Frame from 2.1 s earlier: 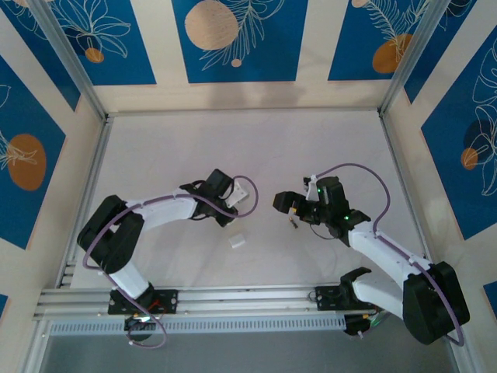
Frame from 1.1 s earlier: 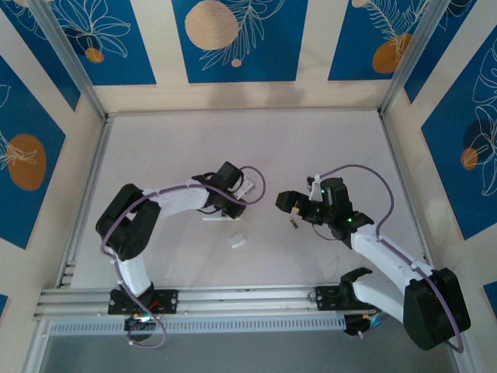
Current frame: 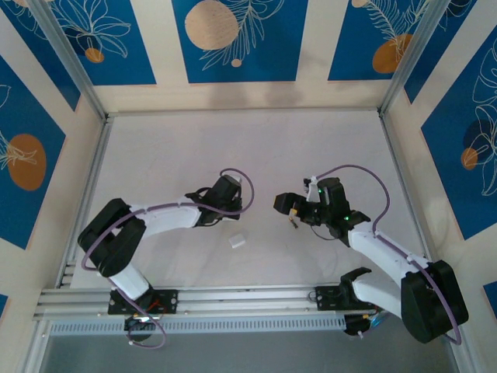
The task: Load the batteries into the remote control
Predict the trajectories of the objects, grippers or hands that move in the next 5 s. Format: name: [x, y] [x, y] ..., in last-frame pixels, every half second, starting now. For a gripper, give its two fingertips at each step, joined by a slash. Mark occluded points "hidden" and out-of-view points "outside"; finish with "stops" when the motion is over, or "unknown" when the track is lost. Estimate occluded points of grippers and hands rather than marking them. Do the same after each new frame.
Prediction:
robot's left gripper: [235, 204]/[238, 205] [236, 206]/[239, 206] [235, 207]/[238, 208] [235, 209]/[239, 210] [235, 211]/[238, 211] [235, 212]/[238, 212] [235, 212]/[239, 213] [234, 211]/[241, 213] [228, 211]/[238, 214] [225, 211]/[237, 215] [214, 217]/[226, 218]
robot's right gripper: [274, 203]/[292, 210] [271, 205]/[289, 211] [271, 204]/[289, 211] [271, 205]/[289, 211] [270, 205]/[289, 211] [270, 205]/[289, 211] [270, 205]/[289, 211] [270, 205]/[288, 212] [269, 206]/[287, 213] [262, 204]/[278, 209] [244, 194]/[253, 197]

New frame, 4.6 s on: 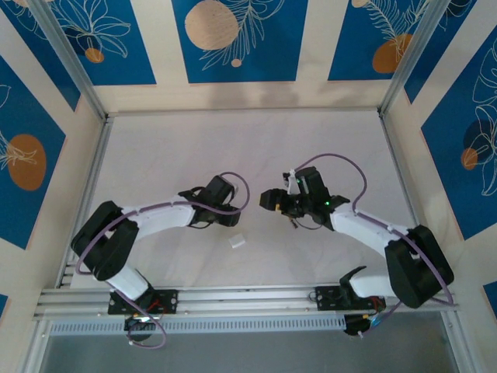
robot's left gripper: [223, 212]/[235, 216] [212, 220]/[224, 221] [217, 228]/[226, 224] [223, 227]/[230, 223] stops
robot's right gripper: [260, 201]/[273, 206] [242, 194]/[250, 196] [237, 201]/[242, 201] [236, 204]/[240, 204] [233, 205]/[237, 205] [232, 208]/[235, 208] [231, 210]/[234, 210] [231, 214]/[234, 214] [233, 208]/[238, 208] stops

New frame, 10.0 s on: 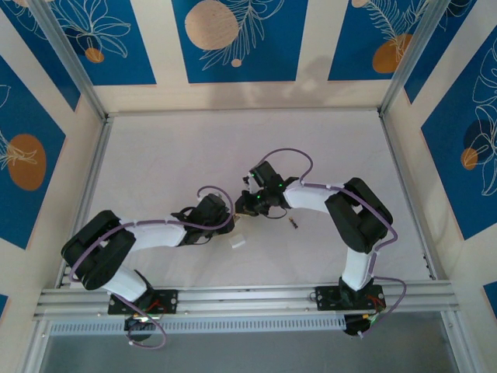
robot's left gripper: [223, 224]/[231, 223] [222, 224]/[231, 222] [224, 224]/[229, 223] [223, 224]/[230, 223] [223, 224]/[230, 223] [223, 224]/[230, 223] [223, 224]/[230, 223] [223, 224]/[230, 223] [223, 224]/[230, 223] [212, 224]/[228, 222] [202, 219]/[225, 215]
robot's right gripper: [236, 211]/[237, 212] [237, 209]/[240, 210] [237, 212]/[239, 213] [236, 213]/[238, 214] [235, 214]/[238, 214] [234, 214]/[237, 215] [234, 212]/[240, 213] [236, 215]/[241, 215] [234, 214]/[243, 214] [238, 201]/[248, 203] [262, 208]/[272, 209]

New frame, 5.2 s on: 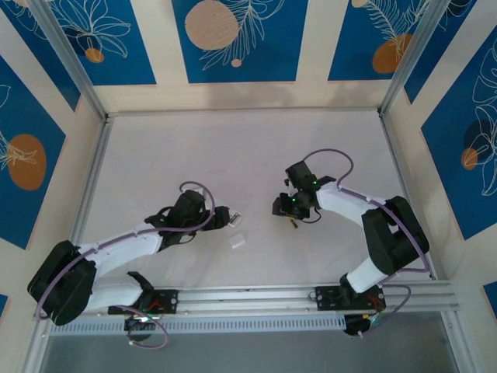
black and copper battery: [294, 223] [294, 223] [290, 224] [286, 225] [283, 225] [282, 224] [282, 224] stops
robot's left gripper: [202, 217]/[225, 214] [201, 219]/[224, 214] [201, 218]/[224, 213] [201, 219]/[224, 214] [195, 216]/[216, 207] [197, 216]/[217, 204] [207, 208]/[226, 197] [210, 204]/[229, 193] [205, 207]/[225, 196] [208, 209]/[227, 197] [225, 196]/[243, 185]
robot's right gripper: [276, 213]/[286, 214] [285, 214]/[294, 216] [284, 223]/[293, 223] [288, 225]/[292, 224] [282, 221]/[282, 221] [282, 218]/[283, 218] [283, 220]/[284, 220] stops

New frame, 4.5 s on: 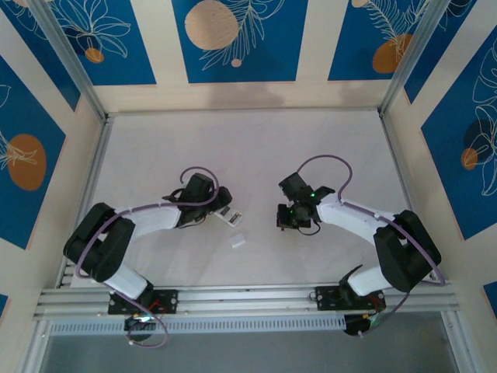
black and copper battery: [234, 218] [225, 217] [215, 216] [214, 216] [214, 216] [214, 216] [214, 216] [214, 217] [214, 219] hidden hidden
black and copper battery: [282, 225] [278, 225] [274, 224] [237, 211] [221, 211] [212, 213] [209, 216] [210, 218] [211, 219] [212, 222] hidden
robot's left gripper: [208, 209]/[227, 198] [225, 196]/[243, 185] [226, 194]/[246, 185] [185, 206]/[207, 195] [189, 227]/[191, 224] [201, 223]/[201, 223] [207, 220]/[207, 220] [205, 221]/[205, 221] [190, 222]/[196, 215] [186, 228]/[193, 220] [186, 229]/[193, 220]
robot's right gripper: [283, 223]/[283, 223] [283, 223]/[284, 223] [280, 223]/[281, 223] [237, 207]/[238, 207] [209, 203]/[210, 203] [207, 209]/[208, 208] [207, 211]/[208, 211] [208, 212]/[208, 212] [208, 214]/[208, 213] stops

